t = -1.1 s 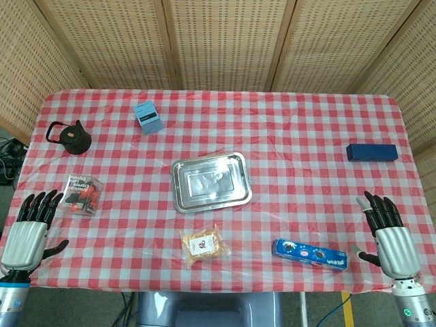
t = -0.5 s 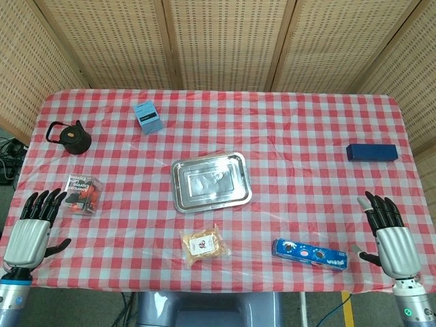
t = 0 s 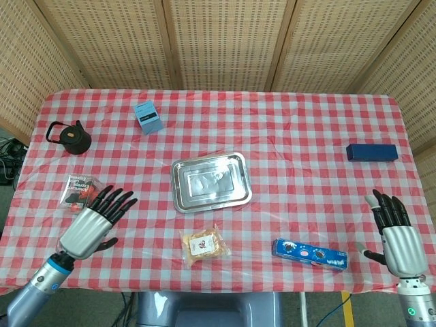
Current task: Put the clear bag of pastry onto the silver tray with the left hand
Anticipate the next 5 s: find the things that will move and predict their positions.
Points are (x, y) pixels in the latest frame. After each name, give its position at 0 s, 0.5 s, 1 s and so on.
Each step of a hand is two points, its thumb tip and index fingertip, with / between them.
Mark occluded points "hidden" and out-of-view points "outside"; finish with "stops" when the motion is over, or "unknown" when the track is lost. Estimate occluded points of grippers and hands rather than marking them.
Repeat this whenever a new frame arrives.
clear bag of pastry: (204, 246) (204, 246) (204, 246) (204, 246) (204, 245) (206, 233) (202, 198) (209, 181) (215, 180) (213, 180) (212, 179)
left hand: (116, 239)/(136, 200) (152, 247)/(187, 216) (176, 240)/(206, 219) (196, 241)/(219, 225) (206, 242)/(224, 230) (203, 231)/(216, 220) (195, 194)/(207, 183) (204, 176)/(217, 163) (210, 177)/(225, 161) (200, 181)/(223, 150) (167, 187)/(187, 145)
right hand: (357, 243)/(367, 196) (363, 241)/(377, 193) (368, 239)/(384, 191) (372, 238)/(389, 189) (373, 238)/(391, 190) (373, 239)/(392, 190) (372, 240)/(389, 190) (373, 238)/(391, 188) (374, 236)/(393, 187) (373, 237)/(390, 188) (369, 239)/(385, 189)

